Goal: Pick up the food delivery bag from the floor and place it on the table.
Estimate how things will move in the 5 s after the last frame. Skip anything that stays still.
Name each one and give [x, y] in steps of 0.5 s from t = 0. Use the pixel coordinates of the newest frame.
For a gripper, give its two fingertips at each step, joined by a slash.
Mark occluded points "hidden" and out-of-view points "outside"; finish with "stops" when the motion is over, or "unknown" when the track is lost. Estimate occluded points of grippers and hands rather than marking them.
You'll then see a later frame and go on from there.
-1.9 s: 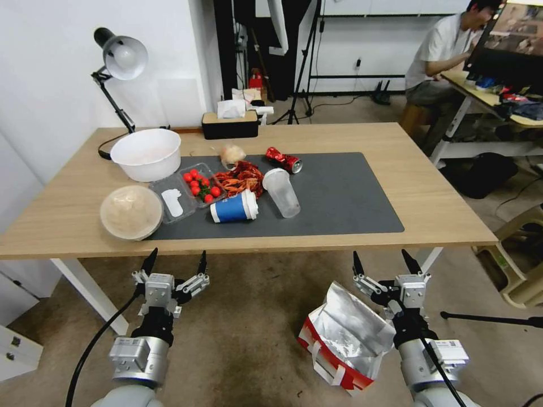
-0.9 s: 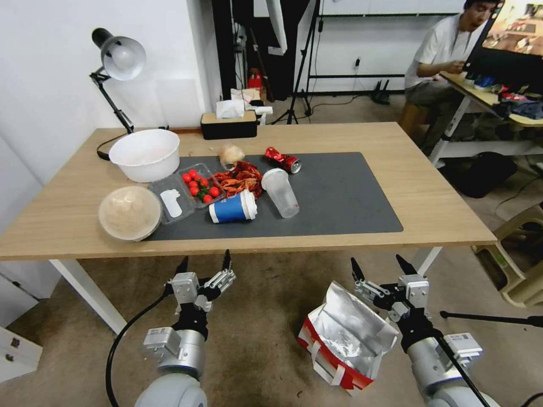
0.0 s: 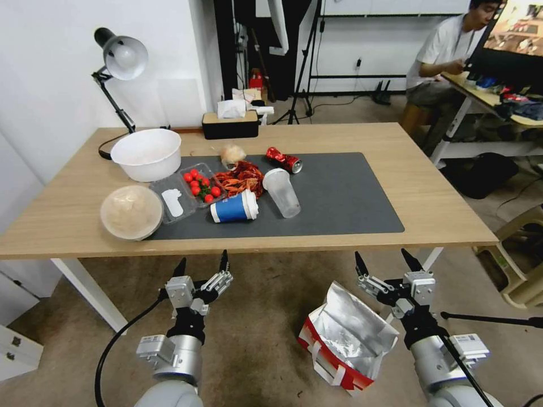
red and white delivery bag: [346, 339] [348, 337] [349, 335] [350, 333] [351, 332] [353, 329] [354, 328] [355, 326] [356, 323] [358, 322] [360, 320]
robot's left gripper: [187, 258]/[226, 251] [182, 259]/[221, 250] [180, 259]/[220, 251] [179, 260]/[219, 252] [178, 262]/[218, 255] [178, 263]/[218, 255] [179, 263]/[219, 256] [179, 264]/[219, 256] [180, 264]/[220, 257] [180, 266]/[220, 260] [180, 268]/[220, 262]

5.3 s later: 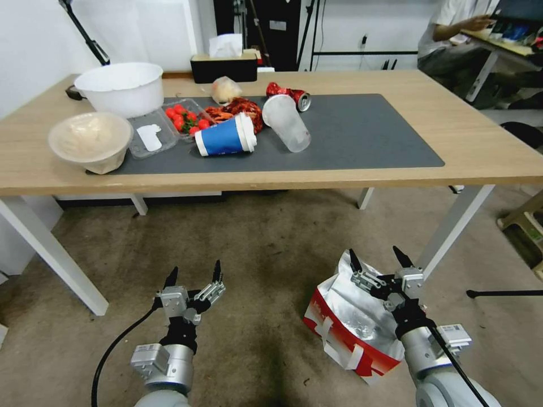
red and white delivery bag: [361, 319] [362, 317] [365, 315] [367, 312] [369, 310] [371, 307] [374, 305] stops
robot's right gripper: [394, 248]/[352, 251] [395, 247]/[352, 250] [395, 246]/[353, 250] [396, 247]/[353, 250] [396, 247]/[354, 250] [398, 246]/[355, 249] [398, 246]/[354, 249] [397, 247]/[354, 250] [393, 232]/[353, 241] [395, 210]/[364, 228] [391, 213]/[368, 232]

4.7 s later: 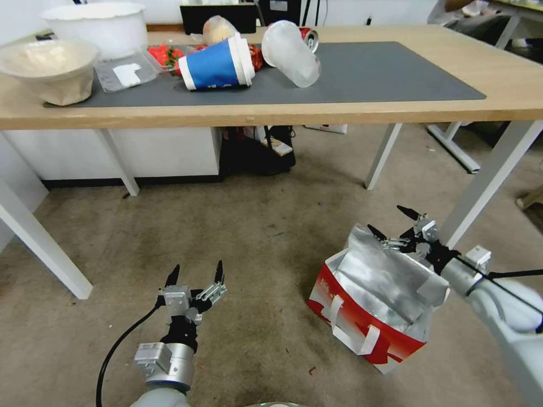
red and white delivery bag: [377, 303] [377, 303] [377, 303] [377, 303] [376, 304] [370, 310] [363, 312] [358, 313] [356, 317] [354, 321] [356, 323]
robot's left gripper: [181, 265]/[221, 261] [180, 267]/[220, 262] [178, 269]/[218, 263] [177, 269]/[217, 263] [176, 269]/[216, 263] [175, 267]/[215, 260] [171, 264]/[211, 257] stops
robot's right gripper: [398, 208]/[370, 226] [381, 220]/[363, 241] [369, 222]/[353, 242] [362, 233]/[354, 243] [355, 242]/[355, 242] [342, 238]/[342, 238] [337, 229]/[337, 229] [347, 214]/[347, 214] [346, 219]/[346, 219] [341, 228]/[341, 228] [343, 232]/[343, 232]

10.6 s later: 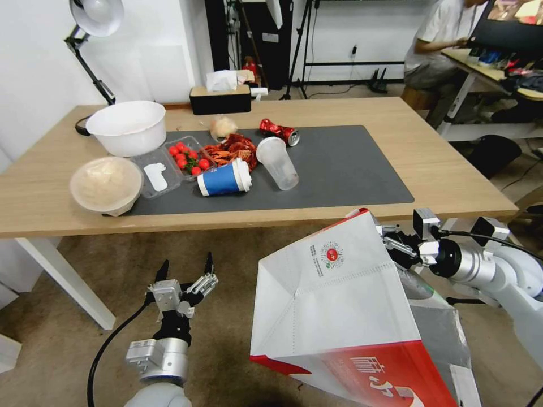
red and white delivery bag: [358, 325] [359, 323] [358, 324] [358, 323] [358, 320] [361, 306] [372, 258] [384, 189] [393, 160] stops
robot's left gripper: [170, 260]/[211, 253] [169, 260]/[210, 253] [169, 260]/[210, 252] [168, 259]/[209, 252] [167, 259]/[208, 251] [165, 258]/[206, 249] [159, 257]/[201, 248] stops
robot's right gripper: [344, 232]/[344, 232] [344, 231]/[344, 231] [344, 232]/[344, 232] [344, 232]/[344, 232] [345, 230]/[345, 230] [347, 222]/[347, 222] [373, 164]/[372, 164] [424, 77]/[424, 77] [454, 64]/[454, 64] [440, 82]/[440, 82] [441, 90]/[441, 90]

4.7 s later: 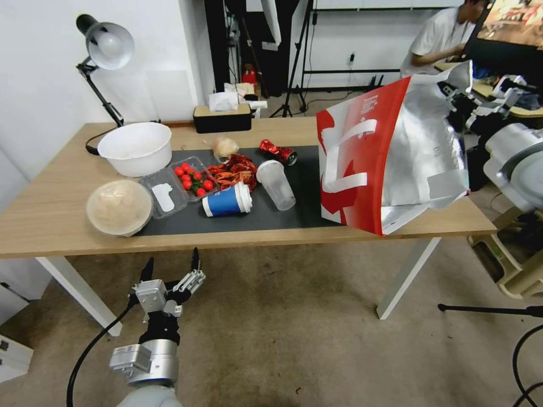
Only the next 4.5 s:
red and white delivery bag: [391, 153] [390, 161] [389, 156] [374, 151] [360, 145] stops
robot's left gripper: [154, 258]/[197, 248] [155, 258]/[198, 249] [156, 259]/[198, 249] [157, 259]/[200, 251] [157, 258]/[200, 249] [153, 255]/[197, 246] [144, 258]/[189, 247] [145, 260]/[190, 252] [160, 265]/[202, 260] [165, 267]/[206, 265]
robot's right gripper: [442, 82]/[441, 82] [435, 90]/[435, 89] [437, 89]/[437, 89] [445, 91]/[427, 84] [449, 98]/[418, 88] [453, 99]/[420, 92] [431, 121]/[392, 129] [412, 205]/[373, 214] [405, 247]/[368, 250] [406, 245]/[369, 248]

